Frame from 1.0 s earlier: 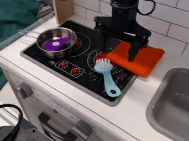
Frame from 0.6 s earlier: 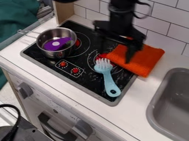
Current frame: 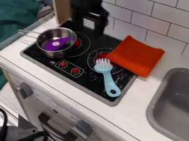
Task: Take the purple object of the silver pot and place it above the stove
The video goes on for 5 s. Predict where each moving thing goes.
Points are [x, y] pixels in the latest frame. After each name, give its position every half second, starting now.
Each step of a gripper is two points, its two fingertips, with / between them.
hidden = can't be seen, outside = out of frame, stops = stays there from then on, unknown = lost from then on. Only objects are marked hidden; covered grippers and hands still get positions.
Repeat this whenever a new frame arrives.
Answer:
purple toy vegetable: [57, 44] [57, 44] [57, 44] [57, 44] [57, 44] [56, 44] [61, 36] [81, 31] [95, 35] [93, 40] [92, 42]
black robot gripper: [78, 32]/[97, 38] [64, 32]/[80, 40] [57, 36]/[75, 44] [51, 40]/[69, 48] [45, 44]/[63, 52] [47, 44]/[63, 51] [55, 34]/[69, 40] [75, 30]/[90, 35] [88, 31]/[104, 38] [84, 27]/[103, 35] [81, 25]/[102, 33]

